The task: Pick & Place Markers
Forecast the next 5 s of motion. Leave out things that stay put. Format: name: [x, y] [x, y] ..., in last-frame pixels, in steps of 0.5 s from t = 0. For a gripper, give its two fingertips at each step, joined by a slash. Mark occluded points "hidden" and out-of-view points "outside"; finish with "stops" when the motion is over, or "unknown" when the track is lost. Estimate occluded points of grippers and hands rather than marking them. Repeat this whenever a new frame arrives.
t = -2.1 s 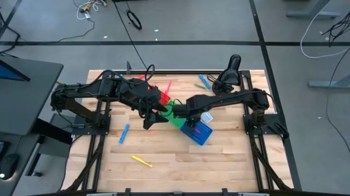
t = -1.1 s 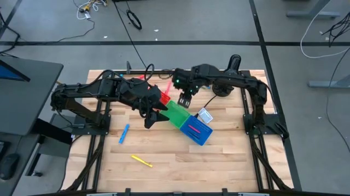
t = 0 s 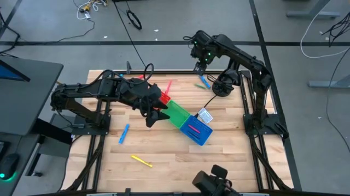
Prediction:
green marker: [200, 87] [200, 87] [200, 87] [200, 87] [200, 87] hidden hidden hidden hidden [187, 91] [177, 99]
robot's left gripper: [168, 108]/[170, 117] [168, 108]/[170, 117] [168, 107]/[170, 116] [168, 107]/[170, 116] [168, 106]/[170, 115] [168, 106]/[170, 115] [168, 106]/[170, 115] [168, 105]/[170, 114] [169, 103]/[171, 112] [170, 100]/[173, 110] [170, 100]/[173, 110]
robot's right gripper: [199, 68]/[201, 63] [196, 73]/[198, 68] [196, 82]/[198, 78] [196, 87]/[198, 82] [197, 88]/[198, 84] [198, 91]/[199, 87] [197, 91]/[198, 90] [195, 87]/[195, 87] [192, 84]/[192, 84] [185, 91]/[185, 91] [174, 98]/[174, 97]

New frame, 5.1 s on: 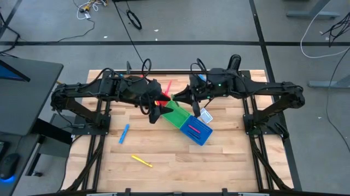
green marker: [176, 100] [174, 93] [177, 89] [177, 89] [175, 101] [173, 110] [171, 109] [170, 109] [169, 108] [168, 108] [181, 98]
robot's left gripper: [170, 100]/[173, 110] [176, 95]/[178, 107] [181, 88]/[182, 101] [181, 92]/[181, 94] [178, 100]/[178, 102] [175, 106]/[175, 108] [173, 99]/[173, 100] [173, 103]/[172, 104] [172, 102]/[172, 104] [170, 96]/[170, 103] [164, 93]/[167, 106]
robot's right gripper: [173, 98]/[173, 98] [174, 90]/[174, 90] [176, 86]/[176, 86] [176, 87]/[176, 86] [183, 96]/[179, 90] [183, 103]/[183, 107] [173, 112]/[175, 117] [166, 111]/[168, 116] [167, 114]/[167, 115] [168, 114]/[169, 115] [180, 107]/[181, 106]

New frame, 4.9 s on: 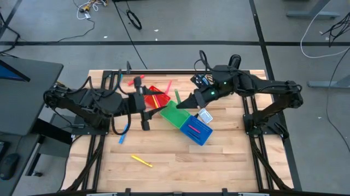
green marker: [178, 97] [193, 101] [207, 103] [202, 103] hidden hidden hidden hidden hidden hidden hidden
robot's right gripper: [177, 107]/[177, 107] [192, 108]/[193, 107] [210, 109]/[210, 108] [205, 109]/[206, 108] [204, 117]/[204, 116] [202, 125]/[202, 124] [198, 133]/[199, 133] [197, 134]/[199, 131] [198, 135]/[202, 128] [199, 131]/[203, 124] [198, 128]/[202, 121]

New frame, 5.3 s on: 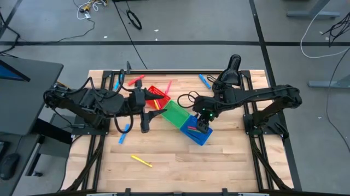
robot's left gripper: [164, 97]/[167, 109] [150, 77]/[157, 86] [137, 56]/[145, 63] [119, 43]/[128, 48] [101, 38]/[111, 40] [113, 54]/[121, 58] [124, 66]/[130, 70] [128, 67]/[133, 71] [135, 70]/[139, 75] [134, 79]/[139, 84] [135, 82]/[139, 86]
robot's right gripper: [196, 127]/[199, 120] [196, 128]/[199, 121] [194, 125]/[196, 118] [193, 122]/[195, 115] [190, 121]/[191, 114] [189, 113]/[190, 106] stops

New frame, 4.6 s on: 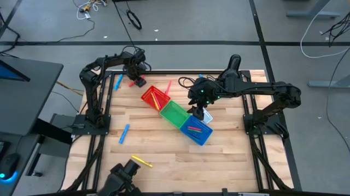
thick red marker: [137, 81] [137, 82] [135, 81] [138, 79] [143, 86] [153, 97] [160, 102] [169, 106] [173, 111] [174, 115] [174, 115]
robot's left gripper: [134, 81]/[139, 85] [135, 82]/[138, 85] [134, 83]/[135, 84] [134, 78]/[135, 79] [140, 80]/[140, 83] [152, 86]/[151, 88] [160, 92]/[159, 94] [170, 103]/[169, 105] [175, 108]/[174, 110] [175, 113]/[173, 115] [173, 115]/[171, 117]
robot's right gripper: [188, 112]/[189, 105] [188, 112]/[189, 105] [188, 112]/[189, 105] [186, 108]/[188, 101] [182, 96]/[186, 92] [183, 96]/[186, 94] [185, 92]/[188, 89] [190, 85]/[192, 81] [196, 78]/[197, 74] stops

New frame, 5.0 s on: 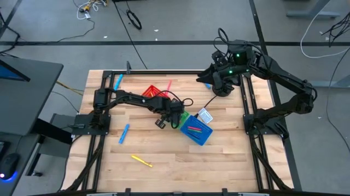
robot's left gripper: [173, 115]/[171, 117] [175, 110]/[171, 117] [180, 95]/[179, 103] [175, 80]/[176, 90] [170, 75]/[171, 85] [155, 71]/[157, 79] [155, 71]/[157, 79] [155, 71]/[157, 79] [155, 71]/[157, 79] [156, 71]/[158, 79] [159, 73]/[160, 80]
robot's right gripper: [197, 80]/[198, 76] [197, 80]/[198, 76] [197, 80]/[198, 75] [193, 79]/[195, 74] [191, 79]/[193, 74] [190, 78]/[193, 73] [191, 76]/[196, 71] [190, 68]/[196, 63] [197, 54]/[203, 50] [198, 60]/[205, 56] [199, 71]/[205, 67]

